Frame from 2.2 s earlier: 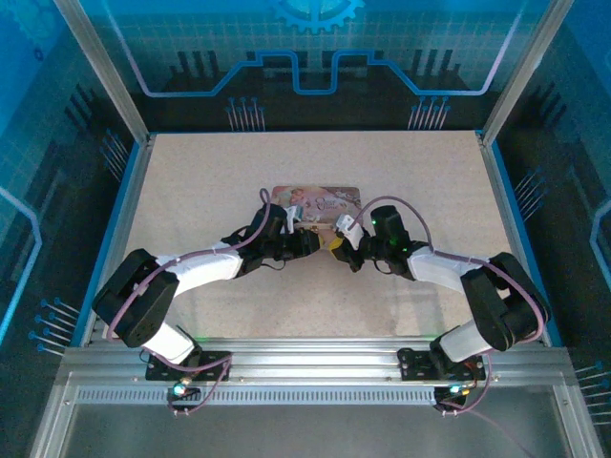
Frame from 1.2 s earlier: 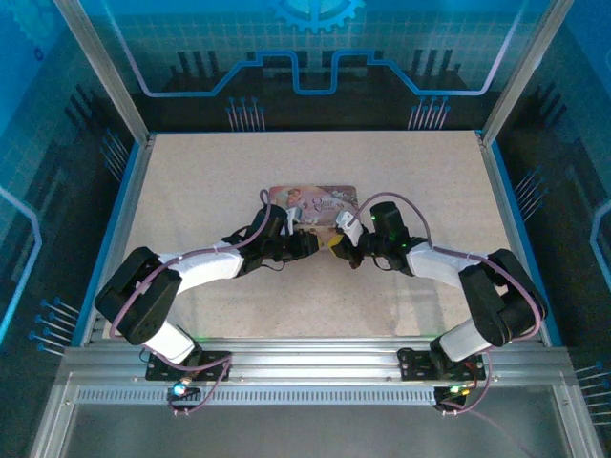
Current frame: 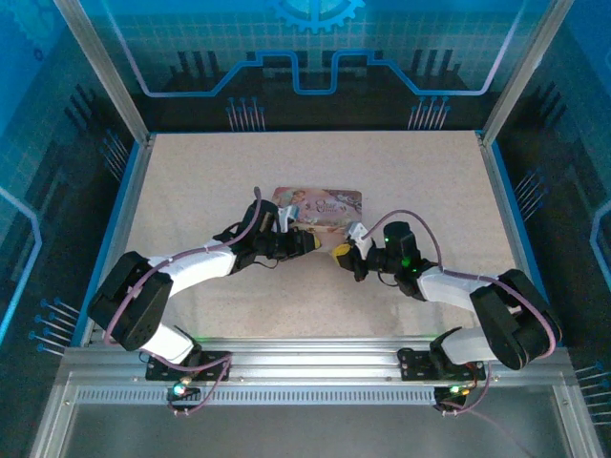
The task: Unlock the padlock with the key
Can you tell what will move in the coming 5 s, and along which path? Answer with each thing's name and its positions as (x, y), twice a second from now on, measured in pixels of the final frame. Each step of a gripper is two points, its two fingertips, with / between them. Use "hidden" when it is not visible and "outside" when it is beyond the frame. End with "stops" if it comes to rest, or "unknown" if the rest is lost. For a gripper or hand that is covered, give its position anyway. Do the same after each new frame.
small blue padlock: (316, 239) (316, 239) (316, 239) (316, 239) (316, 239) (315, 238) (312, 237) (312, 235) (313, 247) (314, 253) (314, 258)
small silver key: (325, 251) (325, 251) (325, 251) (325, 251) (324, 251) (322, 250) (320, 247) (319, 246) (320, 254) (319, 262) (319, 267)
robot's left gripper: (313, 247)/(317, 245) (313, 247)/(317, 246) (313, 248)/(318, 246) (313, 248)/(317, 246) (313, 248)/(317, 246) (313, 247)/(317, 245) (312, 245)/(316, 244) (311, 244)/(316, 242) (312, 254)/(320, 251) (304, 261)/(317, 255) (298, 270)/(308, 262)
robot's right gripper: (333, 253)/(333, 253) (329, 253)/(330, 253) (329, 252)/(329, 251) (328, 251)/(328, 251) (327, 250)/(328, 249) (326, 249)/(326, 248) (321, 244)/(322, 244) (320, 243)/(320, 243) (322, 254)/(322, 254) (322, 262)/(322, 261) (321, 266)/(321, 266)

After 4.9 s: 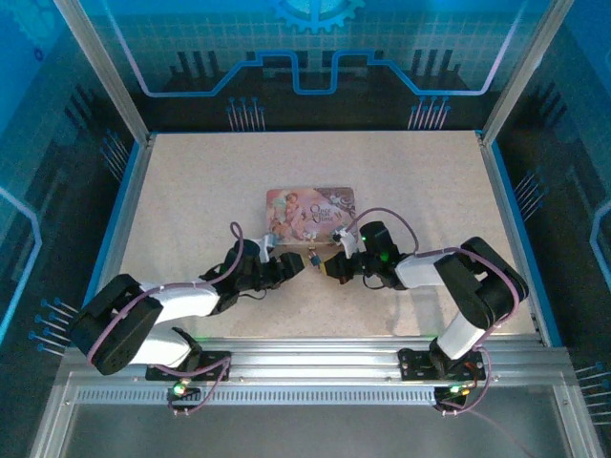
robot's left gripper: (294, 271)/(305, 263) (303, 271)/(312, 263) (307, 266)/(315, 257) (311, 260)/(318, 254) (314, 257)/(317, 254) stops
robot's right gripper: (321, 266)/(322, 266) (319, 267)/(320, 267) (318, 267)/(318, 267) (317, 265)/(317, 265) (317, 263)/(317, 263) (316, 264)/(321, 263) (322, 262)/(334, 251) (323, 276)/(332, 253) (323, 271)/(328, 256) (322, 266)/(324, 257) (319, 261)/(320, 258)

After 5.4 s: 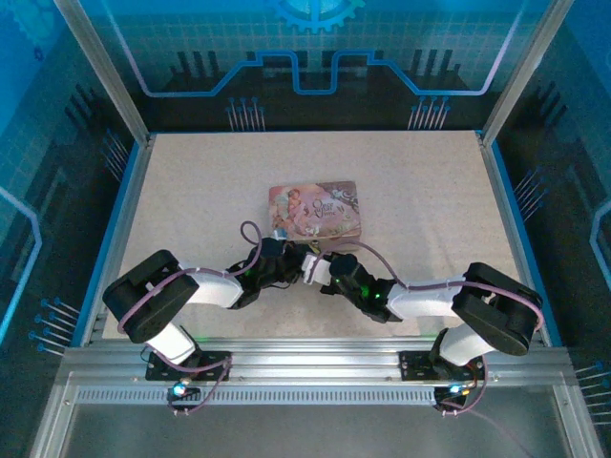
pink decorated tin box: (314, 217) (313, 216) (313, 215) (311, 214) (310, 213) (310, 211) (310, 210) (310, 211) (309, 206) stops
small blue padlock: (316, 250) (317, 250) (318, 249) (319, 249) (320, 248) (319, 245) (314, 245) (310, 246) (315, 239) stops
small silver key: hidden hidden hidden (325, 256) (326, 255) (325, 253) (315, 253) (304, 254) (308, 245) stops
robot's left gripper: (316, 255)/(316, 254) (316, 254)/(317, 253) (316, 254)/(317, 253) (315, 262)/(320, 253) (301, 261)/(311, 248) (253, 251)/(268, 234) (250, 242)/(266, 225) (251, 225)/(270, 210) (267, 225)/(284, 212) (268, 217)/(285, 206) (289, 204)/(306, 195)
robot's right gripper: (320, 258)/(320, 258) (321, 259)/(321, 258) (321, 259)/(321, 259) (326, 258)/(327, 258) (328, 257)/(328, 257) (326, 256)/(326, 256) (324, 258)/(327, 258) (327, 246)/(338, 245) (324, 228)/(335, 227) (332, 236)/(345, 233) (319, 239)/(330, 236)

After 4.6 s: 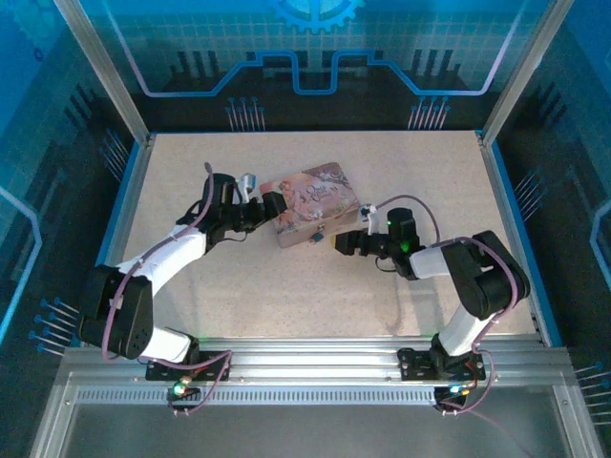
robot's left gripper: (270, 216)/(287, 205) (292, 204)/(309, 195) (297, 208)/(314, 200) (297, 209)/(315, 201) (298, 210)/(315, 202) (298, 210)/(315, 202) (298, 210)/(315, 203) (298, 212)/(314, 205) (305, 222)/(321, 215) stops
robot's right gripper: (332, 239)/(343, 236) (318, 238)/(329, 235) (315, 236)/(326, 232) (315, 234)/(323, 231) (314, 233)/(319, 230) (314, 232)/(317, 231) (315, 229)/(315, 229) (319, 230)/(319, 230) (325, 233)/(325, 233) stops

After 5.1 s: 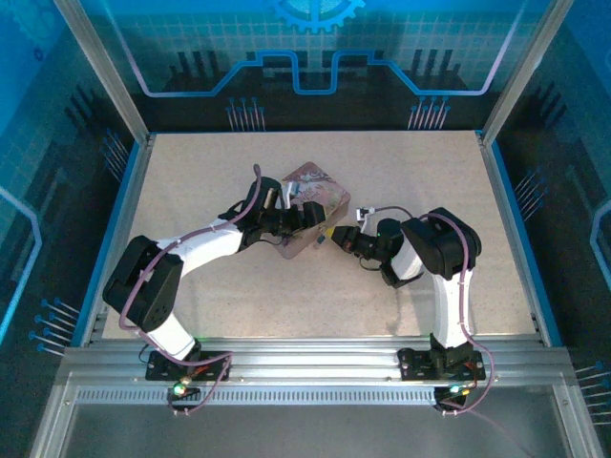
robot's right gripper: (327, 232)/(327, 232) (330, 225)/(330, 225) (331, 232)/(336, 235) (320, 227)/(327, 227) (317, 229)/(324, 229) (314, 233)/(319, 233) (316, 234)/(319, 234) (318, 234)/(319, 234) (319, 235)/(320, 235) stops

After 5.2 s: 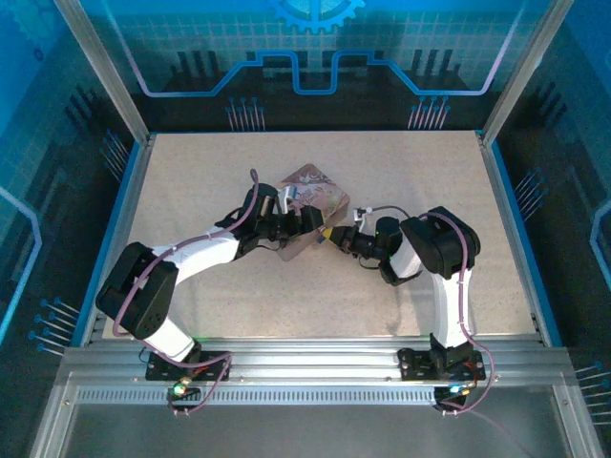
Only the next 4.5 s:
small blue padlock: (322, 236) (340, 250) (358, 264) (369, 278) (370, 290) stops
small silver key: (315, 246) (336, 260) (357, 274) (371, 287) (374, 299) stops
robot's left gripper: (306, 228)/(324, 221) (303, 230)/(321, 223) (263, 216)/(286, 210) (246, 227)/(270, 219) (245, 230)/(270, 222) (231, 226)/(256, 216) (189, 231)/(221, 220) (185, 231)/(219, 224) (189, 230)/(222, 225) (199, 217)/(230, 217)
robot's right gripper: (325, 233)/(325, 233) (337, 228)/(337, 228) (355, 243)/(355, 243) (373, 275)/(374, 275) (366, 284)/(371, 284) (372, 253)/(391, 249) (405, 235)/(440, 232) (406, 225)/(439, 224) (395, 220)/(426, 216) (394, 216)/(426, 212)

